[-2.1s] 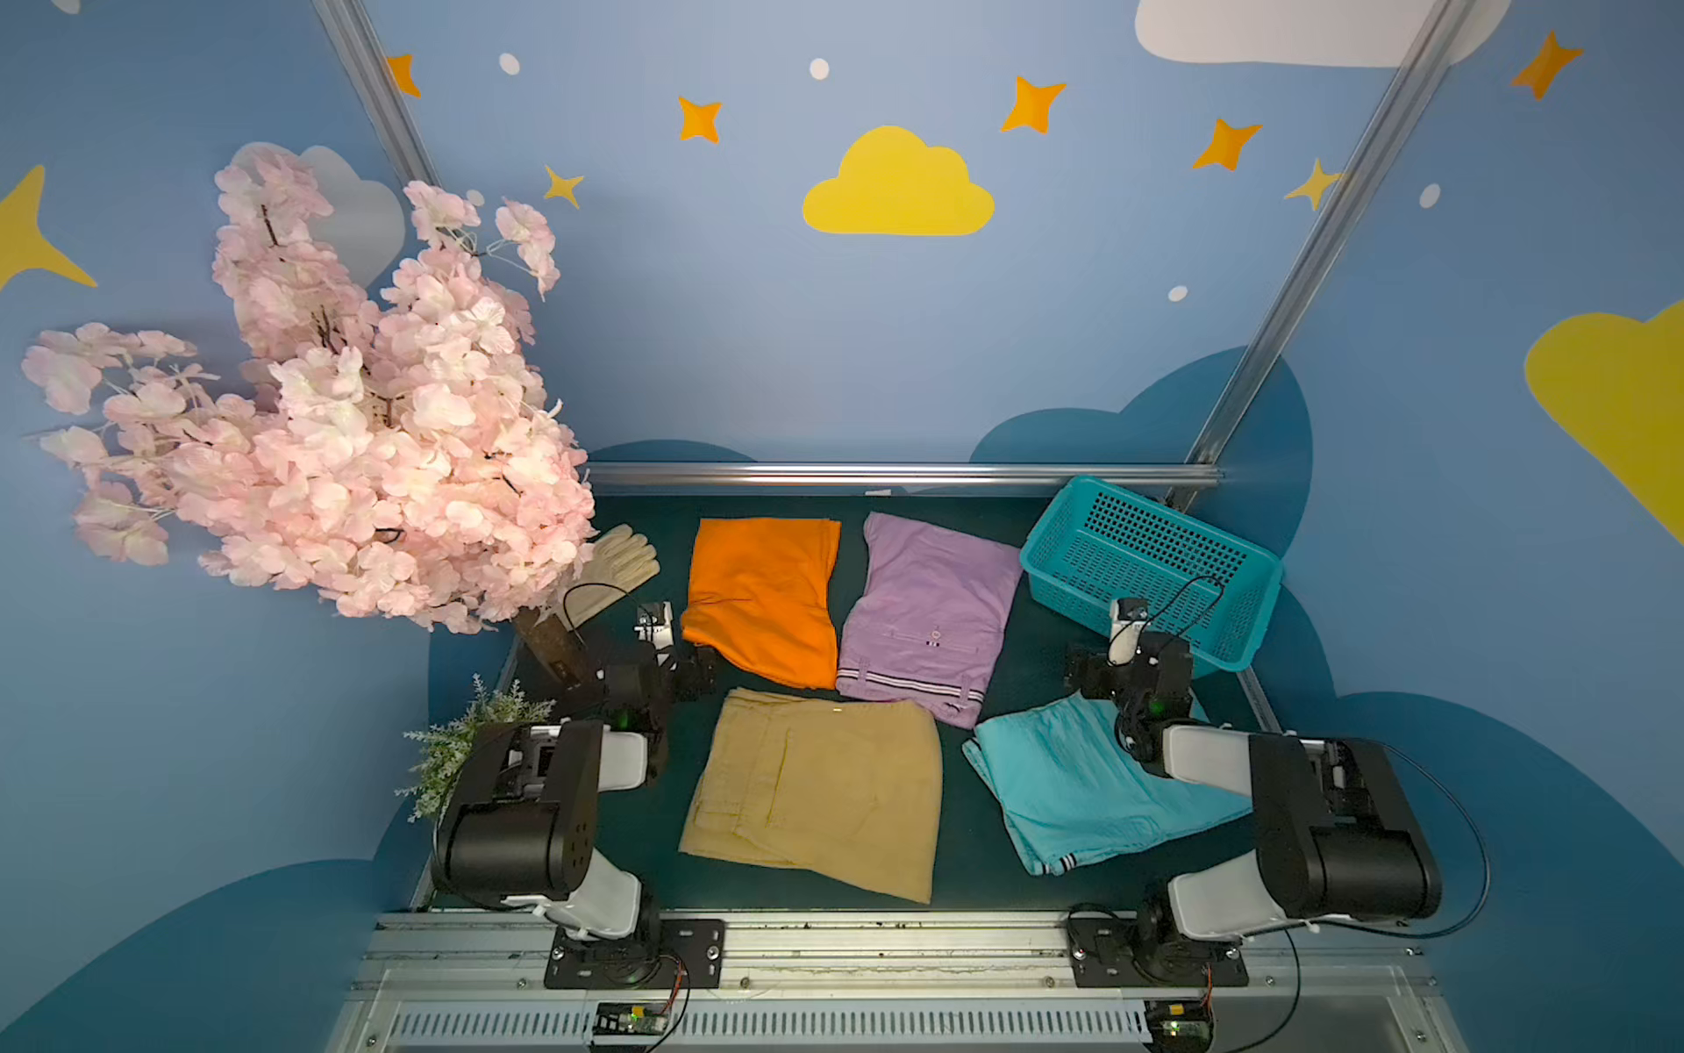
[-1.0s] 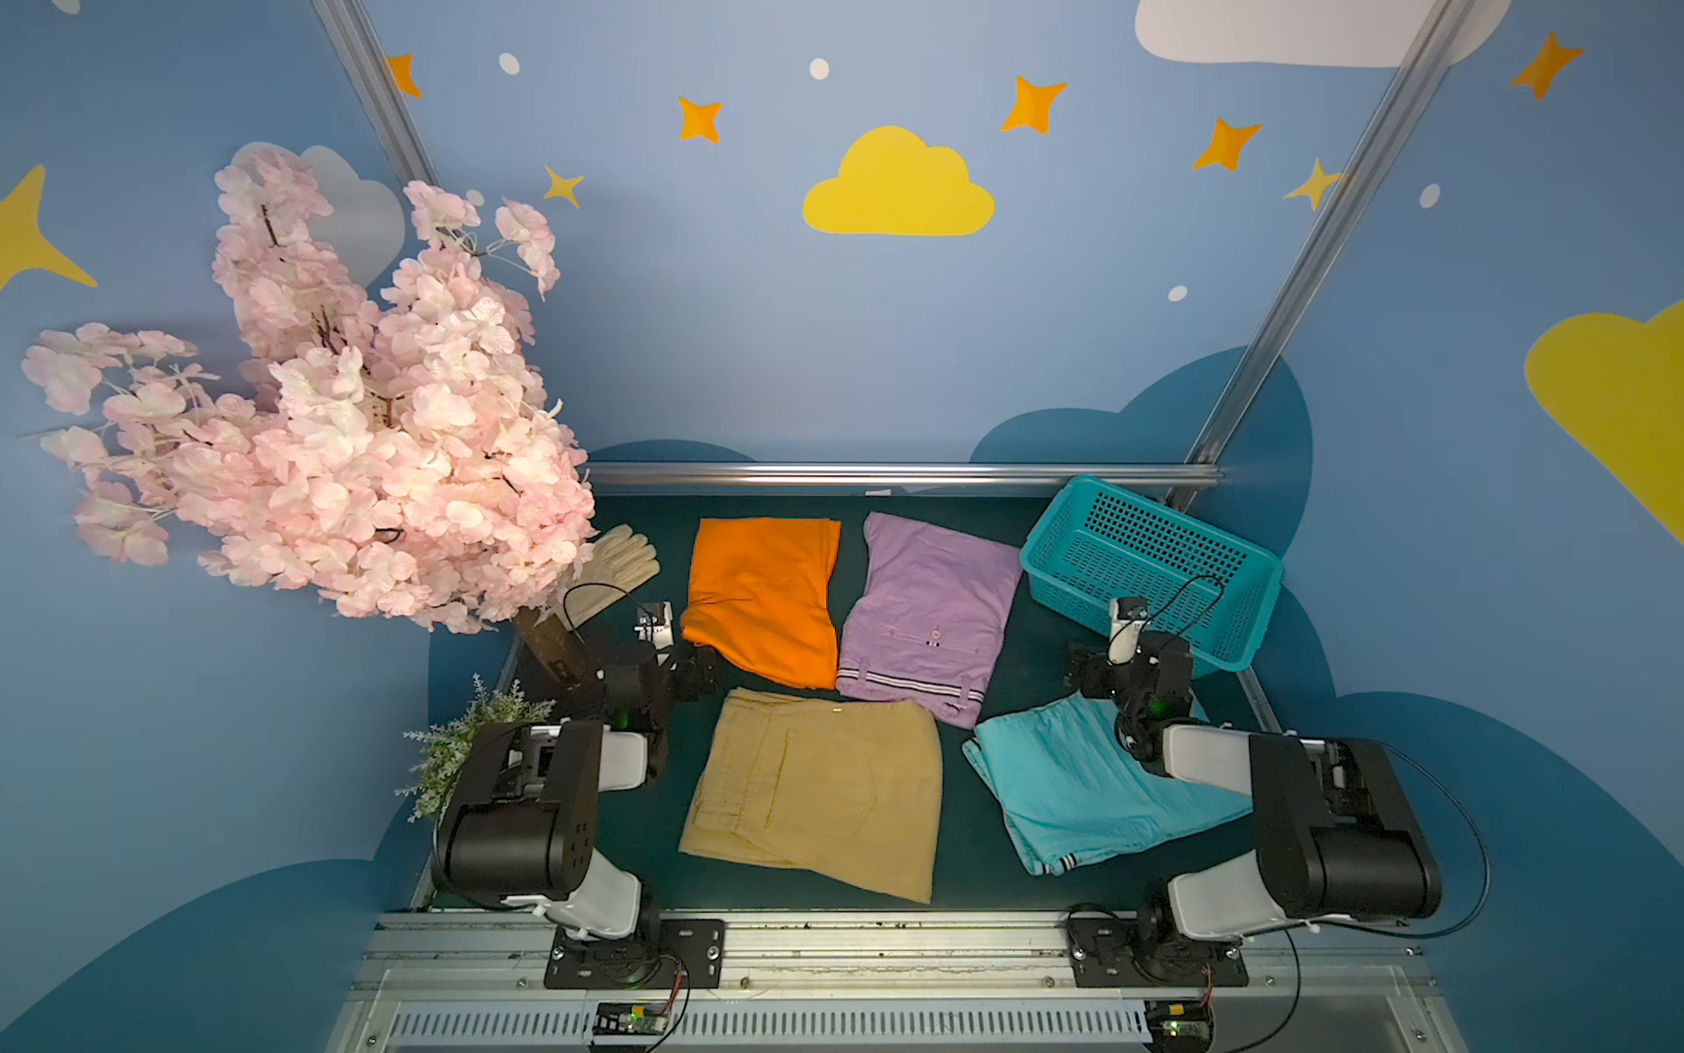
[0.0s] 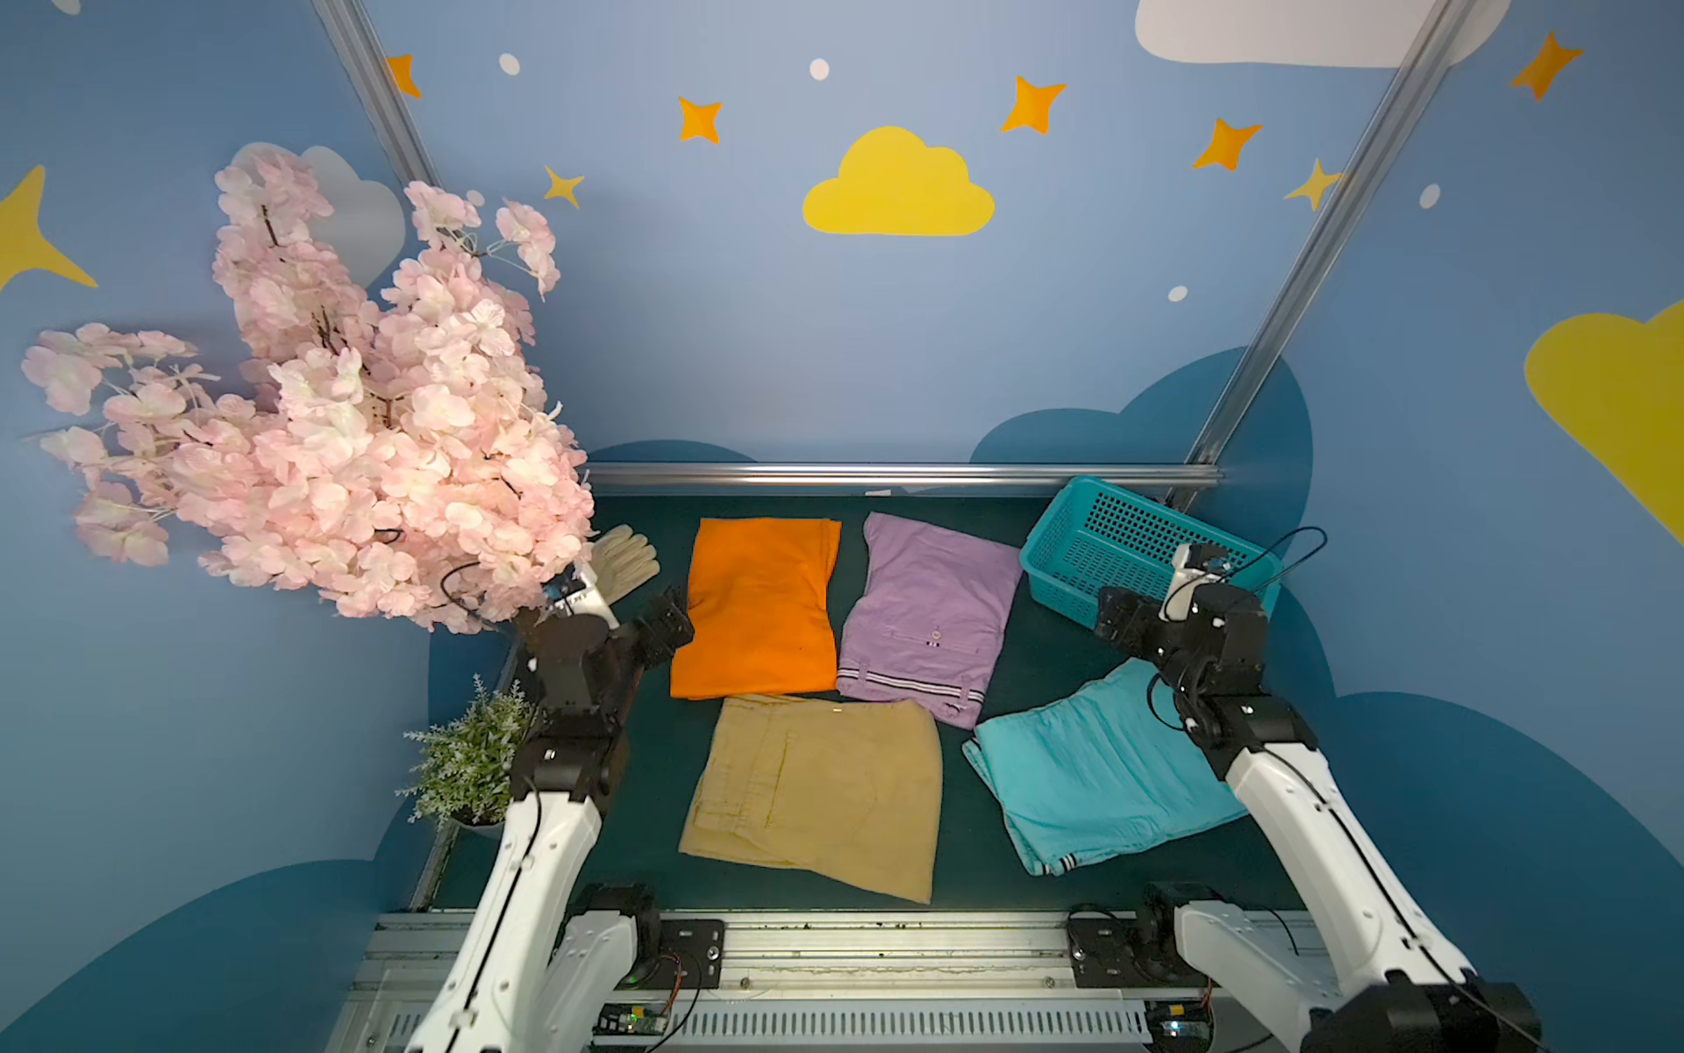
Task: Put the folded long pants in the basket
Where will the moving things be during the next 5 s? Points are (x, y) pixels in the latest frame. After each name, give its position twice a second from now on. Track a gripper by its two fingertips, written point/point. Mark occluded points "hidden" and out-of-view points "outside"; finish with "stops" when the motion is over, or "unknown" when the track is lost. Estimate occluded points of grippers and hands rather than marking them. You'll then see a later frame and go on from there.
turquoise folded pants: (1103, 774) (1103, 774) (1103, 774) (1103, 774) (1065, 766) (1009, 754) (960, 745) (929, 746) (910, 748) (912, 736) (920, 705)
khaki folded pants: (818, 790) (818, 790) (818, 790) (818, 790) (818, 790) (817, 792) (811, 793) (794, 795) stops
left gripper: (684, 611)/(689, 637) (858, 716)/(845, 750) (992, 771)/(984, 800) (1039, 790)/(1031, 811) (990, 781)/(983, 796) (917, 760)/(911, 774) (853, 746)/(847, 759) (817, 751)/(812, 761) (799, 753)/(794, 763) (799, 742)/(794, 753) (807, 711)/(802, 721)
right gripper: (1100, 598)/(1097, 627) (1079, 661)/(1079, 692) (1071, 671)/(1074, 700) (1060, 677)/(1063, 703) (1053, 678)/(1061, 705) (1047, 680)/(1059, 708) (1045, 689)/(1062, 719) (1047, 713)/(1068, 747) (1016, 723)/(1035, 749) (1001, 714)/(1014, 727) (1019, 684)/(1027, 694)

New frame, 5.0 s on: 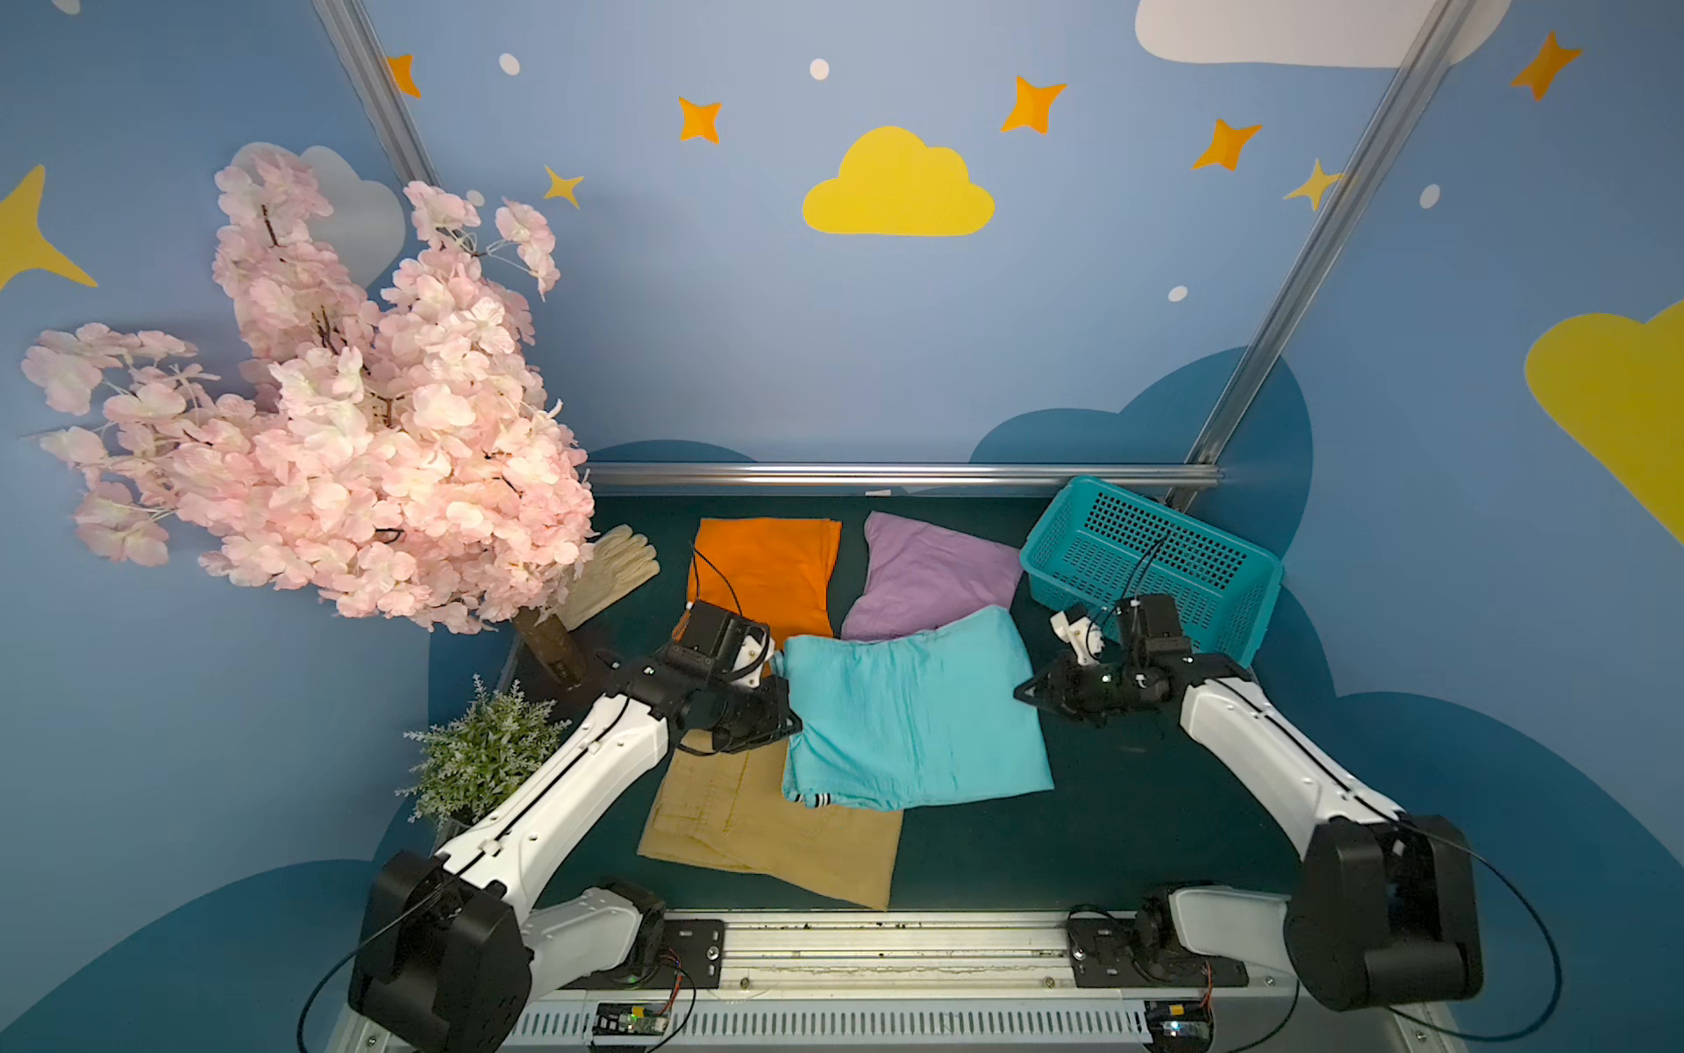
turquoise folded pants: (916, 713) (995, 582) (1068, 556) (1129, 536) (1105, 551) (1073, 598) (1092, 661) (1111, 668) (1130, 676) (1124, 695) (1100, 705)
teal plastic basket: (1150, 571) (1147, 574) (1146, 575) (1143, 578) (1133, 593) (1128, 643) (1118, 706) (1116, 706) (1113, 706) (1113, 706) (1103, 714)
left gripper: (803, 721)/(797, 732) (879, 558)/(874, 569) (951, 524)/(947, 535) (1013, 495)/(1011, 506) (1013, 501)/(1010, 512) (1001, 536)/(996, 547) (1029, 611)/(1024, 621) (1035, 602)/(1030, 612) (1042, 593)/(1036, 603) (1037, 619)/(1031, 629) (1010, 660)/(1003, 670)
right gripper: (1013, 690)/(1021, 700) (1105, 598)/(1113, 611) (1163, 576)/(1171, 590) (1207, 563)/(1215, 576) (1161, 606)/(1166, 619) (1114, 685)/(1122, 698) (1142, 729)/(1150, 740) (1171, 727)/(1179, 738) (1201, 724)/(1208, 737) (1189, 734)/(1197, 745) (1180, 707)/(1187, 718)

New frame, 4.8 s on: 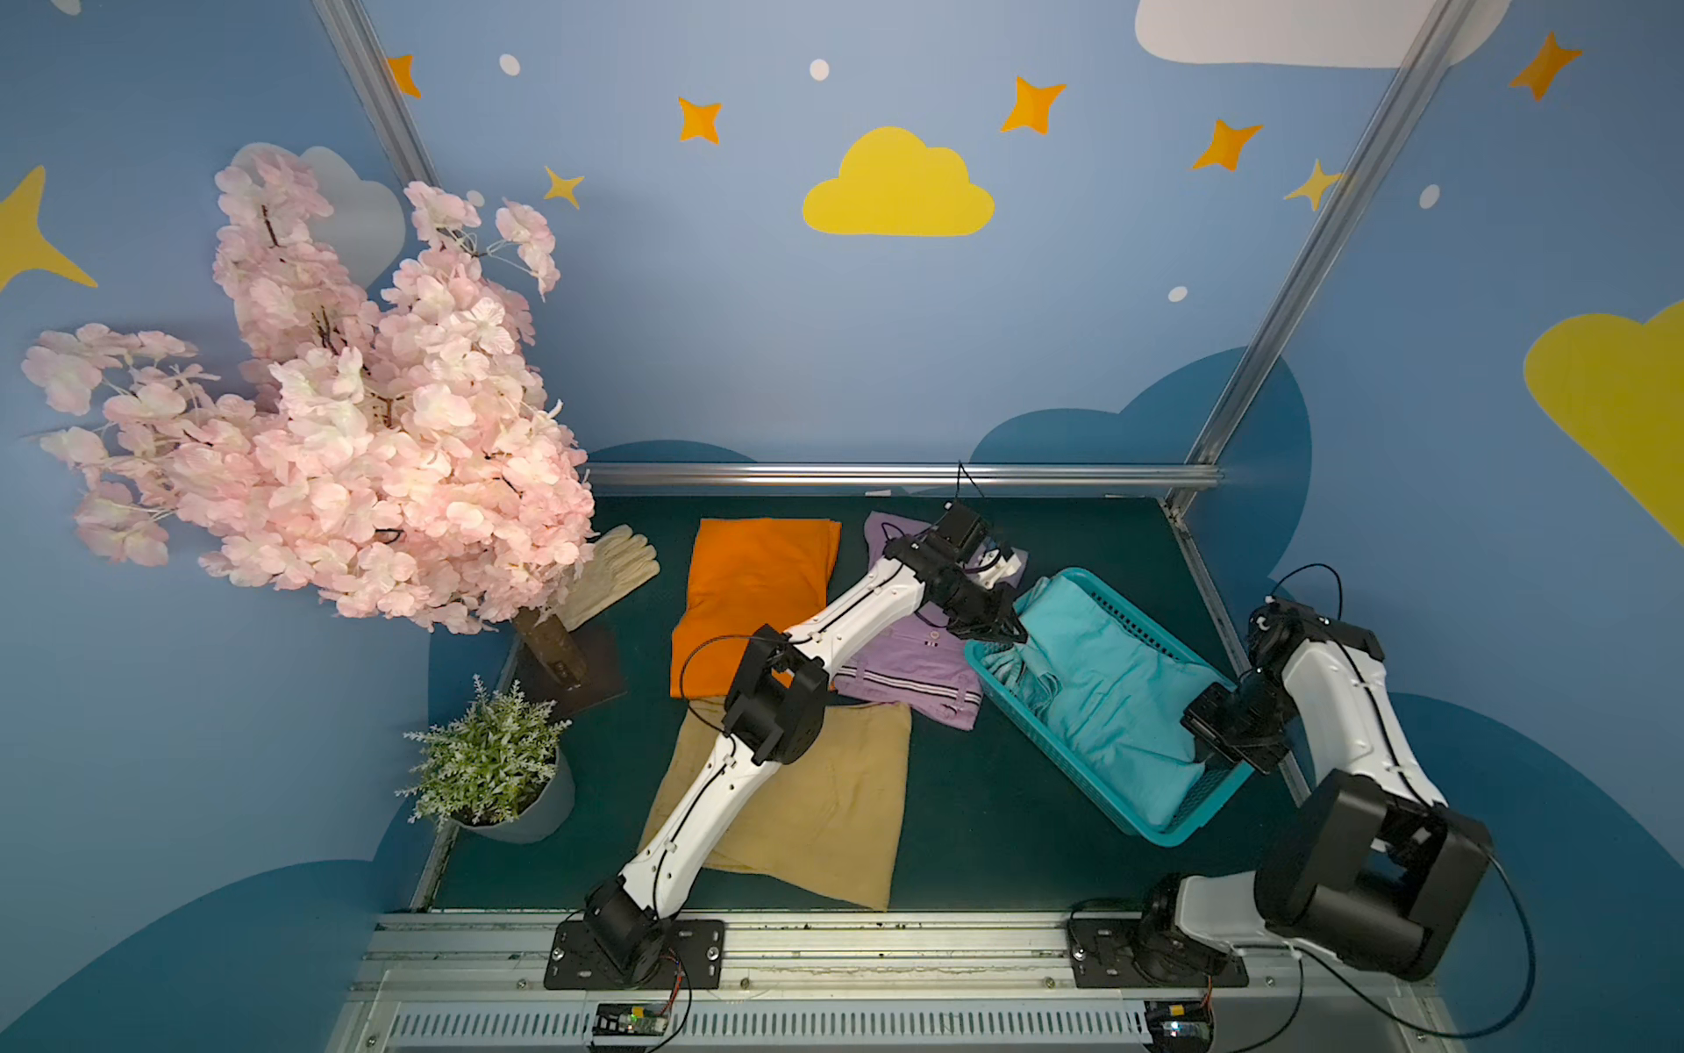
turquoise folded pants: (1110, 695) (1079, 727) (1074, 713) (1100, 724) (1102, 724) (1096, 735) (1090, 737) (1087, 745) stops
teal plastic basket: (1110, 706) (1087, 732) stops
left gripper: (1026, 632)/(1021, 642) (976, 716)/(968, 727) (966, 687)/(960, 698) (984, 690)/(976, 700) (977, 683)/(969, 693) (976, 698)/(968, 706) (976, 703)/(968, 710) (978, 676)/(949, 676) (1012, 712)/(976, 704) (998, 721)/(974, 717) (940, 676)/(926, 689)
right gripper: (1181, 719)/(1189, 729) (1176, 684)/(1181, 695) (1168, 684)/(1176, 698) (1195, 692)/(1203, 703) (1202, 706)/(1210, 717) (1182, 704)/(1190, 714) (1167, 703)/(1175, 713) (1175, 697)/(1187, 715) (1152, 683)/(1170, 706) (1159, 685)/(1175, 709) (1136, 667)/(1154, 693)

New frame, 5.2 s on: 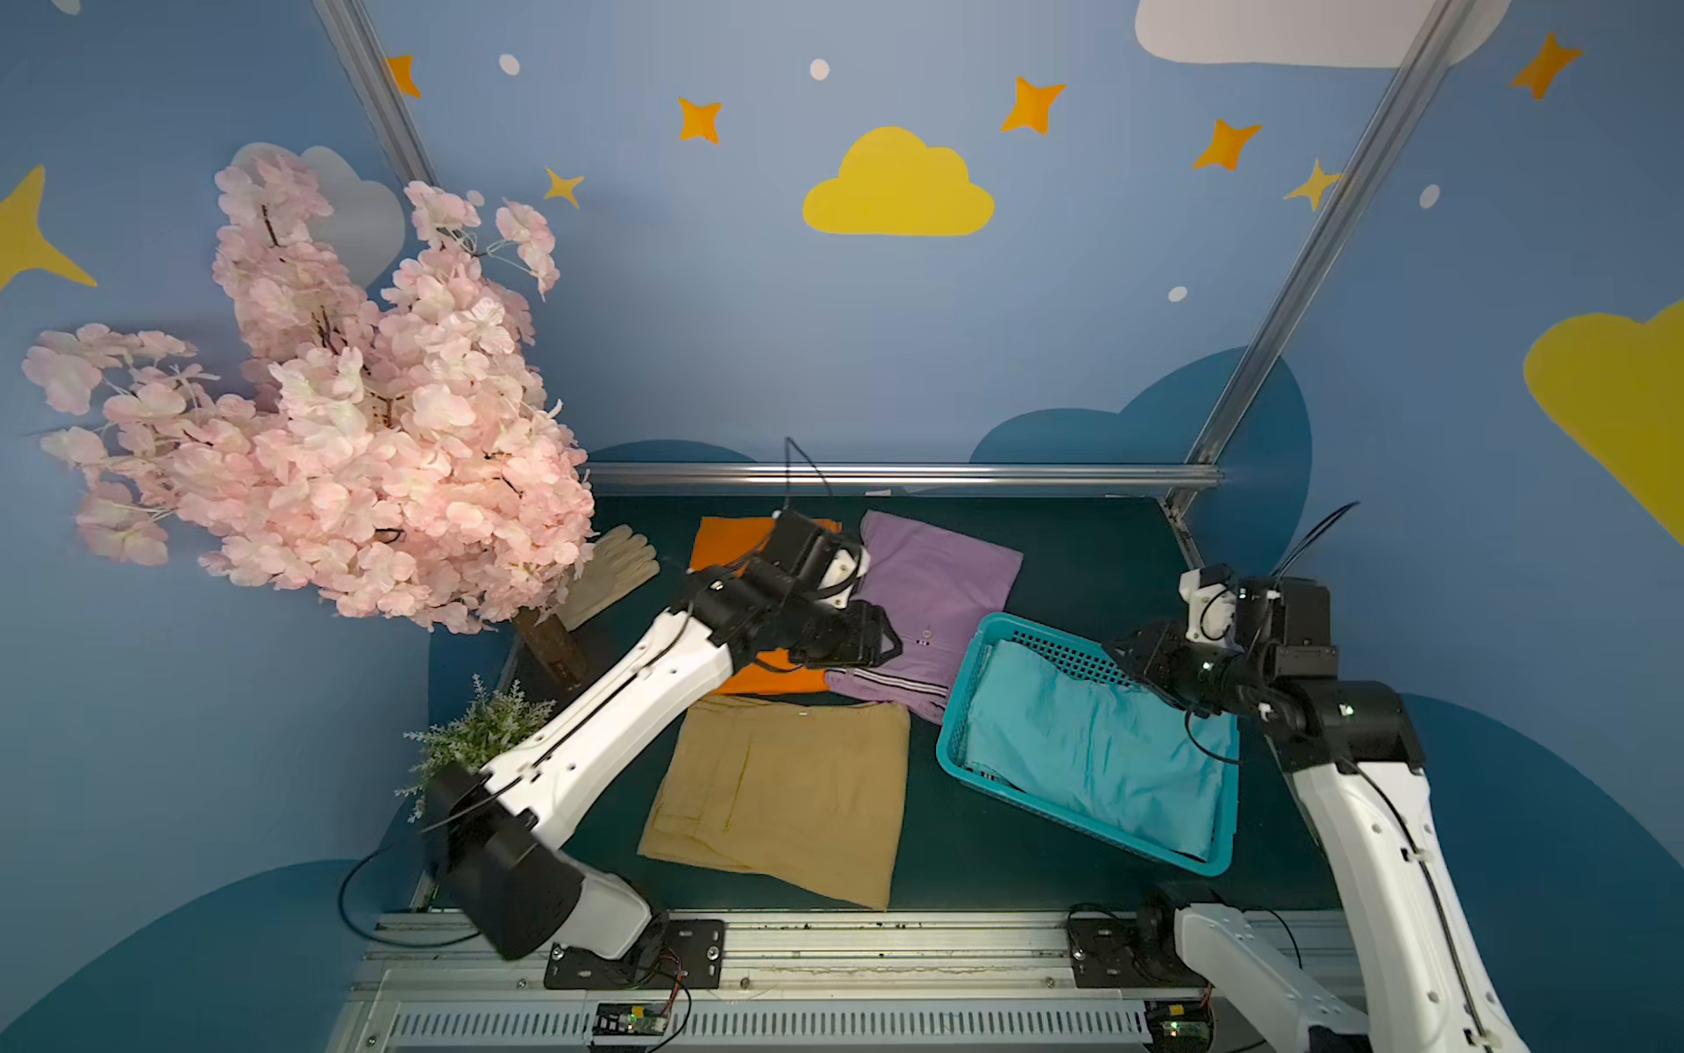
khaki folded pants: (782, 795) (782, 795) (782, 795) (782, 795) (782, 795) (779, 794) (775, 793) (774, 792) (798, 788) (821, 784) (835, 779)
left gripper: (897, 634)/(887, 661) (771, 718)/(761, 747) (754, 726)/(744, 753) (751, 728)/(742, 753) (755, 729)/(746, 753) (758, 730)/(747, 753) (758, 731)/(747, 755) (757, 735)/(747, 758) (754, 761)/(744, 779) (750, 786)/(741, 800) (748, 793)/(740, 805)
right gripper: (1113, 650)/(1131, 677) (970, 806)/(981, 840) (850, 804)/(868, 853) (822, 781)/(850, 839) (864, 757)/(892, 814) (875, 740)/(896, 800) (859, 730)/(878, 799) (848, 722)/(866, 796) (874, 728)/(889, 780) (901, 733)/(911, 764) (914, 736)/(922, 752)

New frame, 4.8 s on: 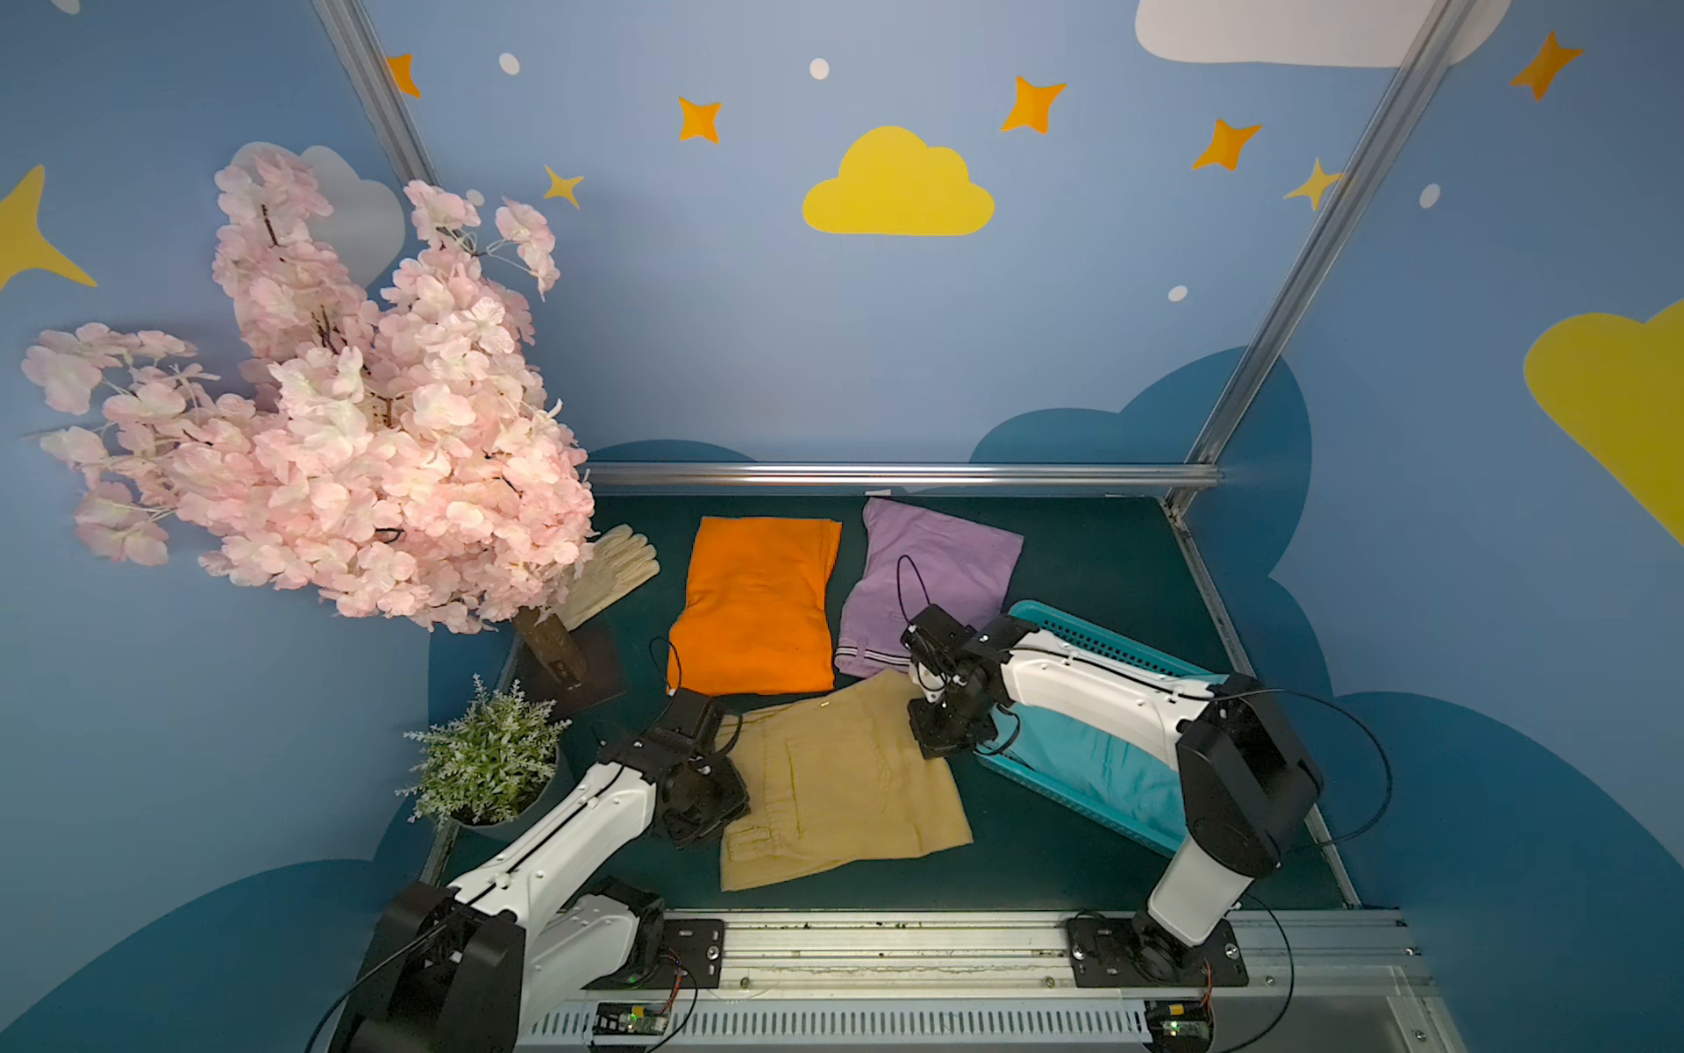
khaki folded pants: (837, 782) (832, 774) (842, 692) (932, 706) (1023, 720) (1113, 734) stops
left gripper: (747, 803)/(739, 813) (750, 774)/(742, 787) (742, 706)/(734, 719) (833, 694)/(824, 706) (924, 683)/(915, 692) (1016, 671)/(1005, 679) (1016, 679)/(1005, 685) (1016, 678)/(1001, 682) (1021, 663)/(988, 662) (1025, 700)/(1000, 699) (995, 686)/(973, 694)
right gripper: (918, 737)/(926, 753) (905, 734)/(913, 750) (942, 666)/(950, 679) (1027, 684)/(1035, 697) (1112, 701)/(1120, 714) (1197, 719)/(1205, 732) (1196, 727)/(1204, 741) (1198, 730)/(1209, 746) (1212, 706)/(1235, 736) (1201, 684)/(1222, 718) (1169, 671)/(1188, 702)

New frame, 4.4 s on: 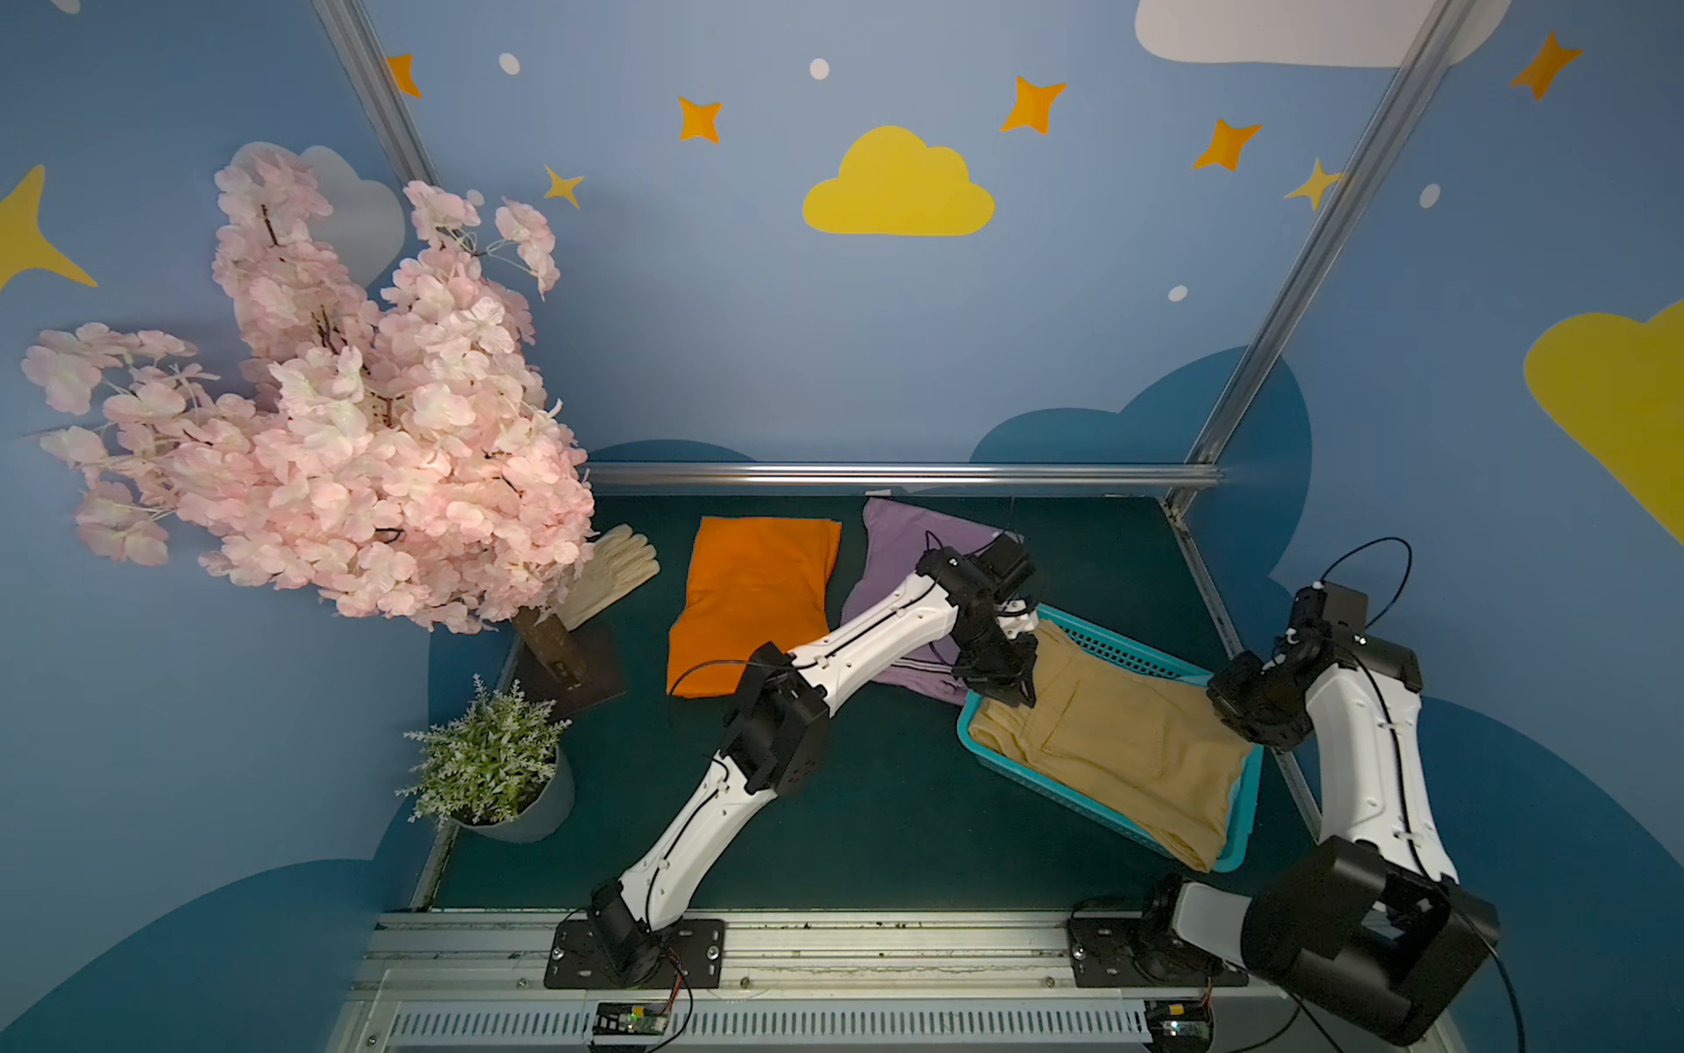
purple folded pants: (929, 600) (929, 600) (929, 600) (929, 600) (897, 606) (865, 611) (818, 637) (792, 656) (789, 658) (789, 658) (808, 627)
left gripper: (1031, 703)/(1005, 700) (1001, 689)/(978, 695) (970, 675)/(951, 690) (939, 661)/(924, 684) (880, 660)/(867, 677) (821, 659)/(810, 669) (744, 674)/(733, 682) (705, 689)/(694, 697) (703, 692)/(692, 700) (703, 692)/(692, 700) (709, 673)/(698, 683)
right gripper: (1208, 687)/(1229, 721) (1175, 674)/(1195, 706) (1143, 661)/(1160, 690) (1110, 648)/(1126, 674) (1075, 642)/(1092, 667) (1040, 637)/(1058, 661) (946, 611)/(964, 631) (870, 603)/(887, 617) (856, 612)/(869, 621) (858, 620)/(866, 626) (881, 573)/(889, 582)

